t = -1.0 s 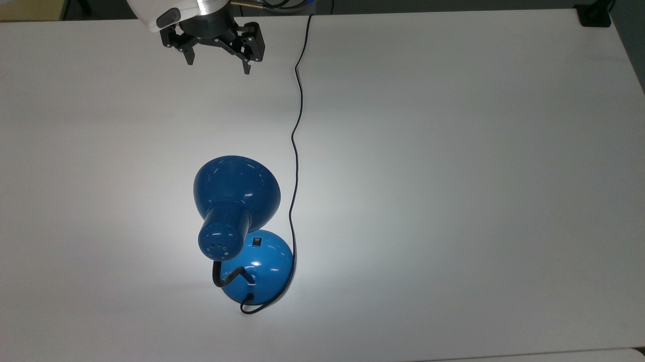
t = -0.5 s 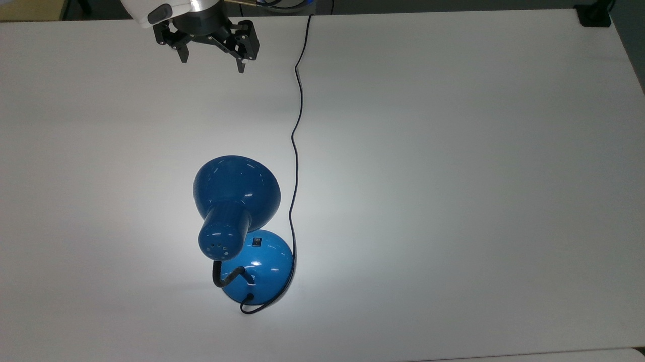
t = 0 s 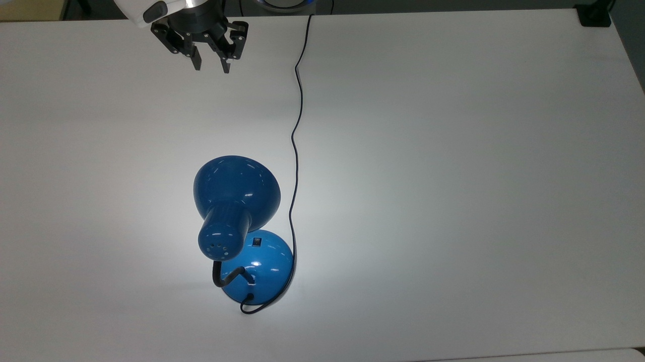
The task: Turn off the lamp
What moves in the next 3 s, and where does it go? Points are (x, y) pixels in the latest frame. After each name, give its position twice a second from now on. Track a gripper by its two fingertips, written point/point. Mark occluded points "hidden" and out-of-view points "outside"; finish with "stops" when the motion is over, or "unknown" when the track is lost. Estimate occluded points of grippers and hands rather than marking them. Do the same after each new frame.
gripper: (198, 65)/(227, 68) (221, 93)/(221, 93) (238, 173)/(239, 173) (242, 217)/(243, 217) (246, 233)/(246, 233) (262, 238)/(262, 238) (263, 237)/(263, 237)

